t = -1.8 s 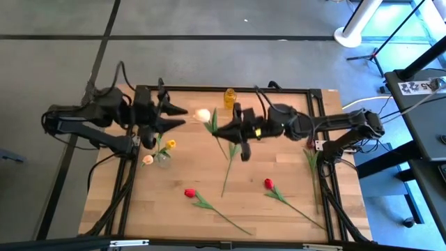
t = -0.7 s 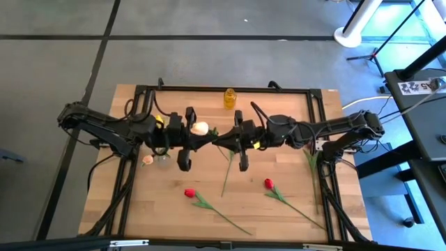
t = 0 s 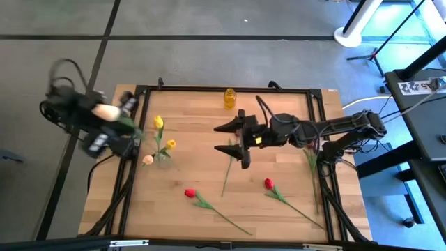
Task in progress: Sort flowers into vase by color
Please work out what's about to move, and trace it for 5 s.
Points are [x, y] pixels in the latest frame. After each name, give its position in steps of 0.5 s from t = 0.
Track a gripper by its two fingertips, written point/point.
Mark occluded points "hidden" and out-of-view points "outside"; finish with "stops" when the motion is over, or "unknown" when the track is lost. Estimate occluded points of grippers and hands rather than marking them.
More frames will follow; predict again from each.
pale peach tulip: [121, 126] [126, 123] [131, 123] [138, 130] [144, 137] [145, 142] [145, 145] stops
dark maroon tulip: [232, 160] [232, 160] [232, 160] [232, 160] [232, 160] [232, 160] [232, 160] [232, 159] [232, 158] [231, 158] [216, 130]
robot's left gripper: [136, 128]/[135, 128] [112, 110]/[112, 110] [140, 120]/[140, 120] [143, 126]/[143, 126] [146, 129]/[146, 131] [143, 133]/[142, 138] [142, 142]/[140, 148] [142, 143]/[140, 150] [133, 144]/[132, 151] [127, 129]/[126, 136] [119, 98]/[120, 105]
robot's right gripper: [214, 146]/[214, 129] [214, 135]/[218, 121] [214, 130]/[220, 117] [215, 127]/[221, 114] [220, 122]/[230, 112] [221, 128]/[232, 124] [228, 137]/[239, 138] [230, 142]/[238, 142] [232, 140]/[239, 140] [231, 139]/[231, 139] [213, 111]/[213, 111]

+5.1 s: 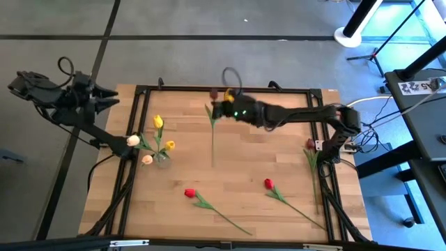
dark maroon tulip: [213, 123] [228, 72] [228, 74] [228, 75] [228, 78] [226, 84] stops
red tulip: [290, 202] [290, 202] [290, 202] [290, 202] [290, 202] [290, 202] [290, 202] [290, 202] [286, 194] [268, 155] [250, 115]
robot's right gripper: [212, 102]/[212, 101] [225, 56]/[225, 56] [232, 47]/[232, 46] [229, 51]/[229, 51] [226, 71]/[226, 71] [220, 82]/[227, 77] [232, 101]/[239, 93] [247, 142]/[254, 132] [274, 198]/[279, 187] [271, 194]/[276, 189] [246, 175]/[247, 175]

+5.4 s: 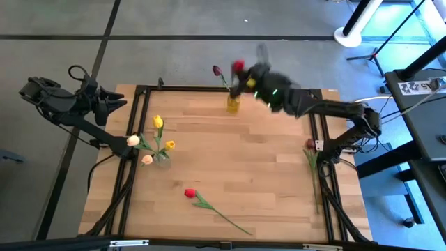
red tulip: [236, 84] [236, 79] [236, 75] [235, 77] [235, 85] [231, 88] [226, 87] stops
dark maroon tulip: [312, 172] [312, 172] [312, 172] [312, 172] [312, 172] [312, 172] [312, 172] [312, 172] [302, 173] [289, 175] [277, 176]
robot's right gripper: [232, 69]/[232, 69] [235, 57]/[235, 57] [237, 56]/[237, 56] [234, 66]/[234, 66] [236, 78]/[237, 76] [251, 101]/[261, 95] [291, 142]/[301, 138] [304, 156]/[310, 153] [305, 157]/[307, 156] [280, 158]/[280, 158] [270, 159]/[277, 156]

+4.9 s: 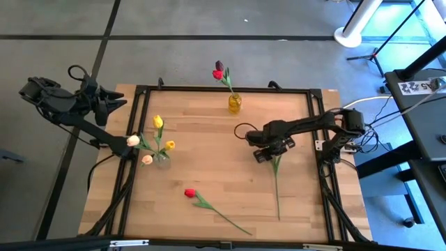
dark maroon tulip: [276, 177] [279, 174] [264, 137] [248, 98] [236, 73] [233, 79] [229, 84] stops
red tulip: [214, 210] [214, 210] [214, 210] [214, 210] [214, 210] [214, 210] [214, 210] [214, 210] [215, 209] [222, 203] [228, 195]
robot's right gripper: [270, 159]/[277, 156] [272, 160]/[273, 159] [236, 84]/[237, 84] [239, 55]/[240, 55] [238, 60]/[238, 60] [229, 84]/[234, 82] [222, 154]/[224, 146] [206, 197]/[207, 189] [205, 210]/[205, 201] [214, 202]/[214, 201] [221, 197]/[221, 195]

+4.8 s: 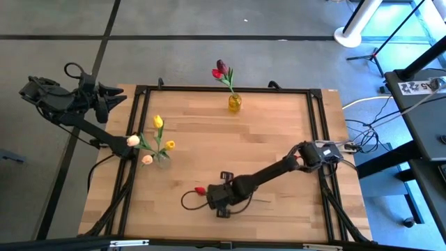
red tulip: [229, 196] [228, 195] [219, 160] [215, 113] [223, 83] [239, 68] [244, 67] [241, 68] [237, 76] [238, 81] [239, 83]
robot's left gripper: [124, 92]/[127, 97] [124, 92]/[127, 98] [121, 84]/[125, 90] [128, 100]/[128, 108] [122, 78]/[124, 85] [117, 70]/[119, 76] [123, 72]/[124, 78] [125, 74]/[127, 80] [120, 70]/[121, 76] [118, 67]/[120, 72] [115, 81]/[114, 89]
robot's right gripper: [219, 196]/[220, 195] [220, 197]/[220, 193] [207, 170]/[208, 170] [209, 118]/[209, 118] [218, 76]/[218, 76] [238, 68]/[238, 68] [239, 64]/[239, 64] [239, 63]/[239, 63] [236, 76]/[236, 75] [236, 85]/[240, 80] [249, 99]/[252, 92]

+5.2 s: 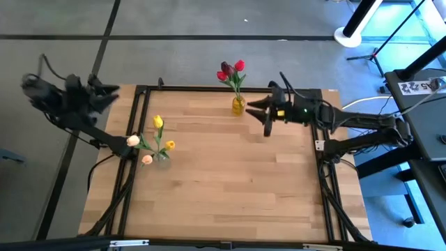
robot's left gripper: [119, 88]/[119, 96] [128, 96]/[126, 105] [130, 89]/[132, 95] [134, 88]/[141, 90] [138, 93]/[146, 94] [156, 104]/[162, 107] [159, 106]/[165, 110] stops
robot's right gripper: [246, 109]/[247, 104] [248, 116]/[248, 116] [251, 107]/[251, 107] [252, 105]/[252, 104] [251, 108]/[251, 108] [247, 119]/[247, 119] [247, 135]/[247, 134] [253, 144]/[253, 143] [274, 145]/[275, 144] [279, 150]/[279, 149] [279, 150]/[279, 149]

